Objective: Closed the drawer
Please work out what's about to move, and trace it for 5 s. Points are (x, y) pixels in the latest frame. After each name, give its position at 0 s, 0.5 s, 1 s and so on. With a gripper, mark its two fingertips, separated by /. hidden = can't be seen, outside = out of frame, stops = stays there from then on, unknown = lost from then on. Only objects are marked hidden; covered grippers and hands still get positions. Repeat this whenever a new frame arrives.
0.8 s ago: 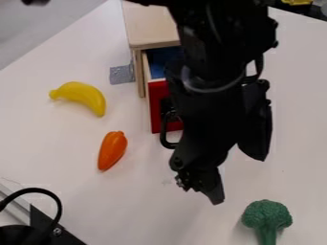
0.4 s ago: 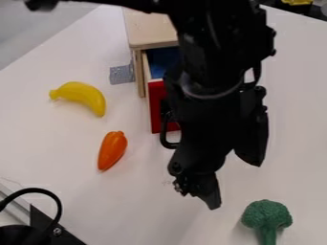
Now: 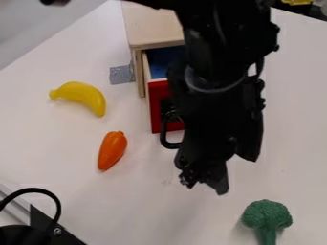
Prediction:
red drawer with black handle: (190, 94) (190, 94) (190, 94) (190, 94) (190, 93) (190, 90) (187, 85) (184, 80) (183, 75) (182, 73) (182, 72)
black robot gripper: (223, 192)/(253, 160) (222, 176)/(244, 153) (221, 159)/(236, 145) (221, 143)/(228, 138) (218, 123)/(223, 119) (215, 112)/(220, 108) (210, 110)/(215, 106) (205, 107)/(209, 104) (199, 101)/(204, 98) (197, 98)/(202, 95) (196, 98)/(201, 95)

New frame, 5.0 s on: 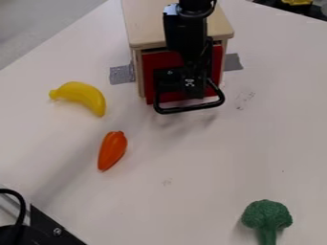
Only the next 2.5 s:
black robot gripper: (196, 98)/(201, 95) (178, 106)/(183, 103) (170, 114)/(174, 111) (174, 117)/(178, 115) (176, 119)/(180, 116) (177, 119)/(181, 116)

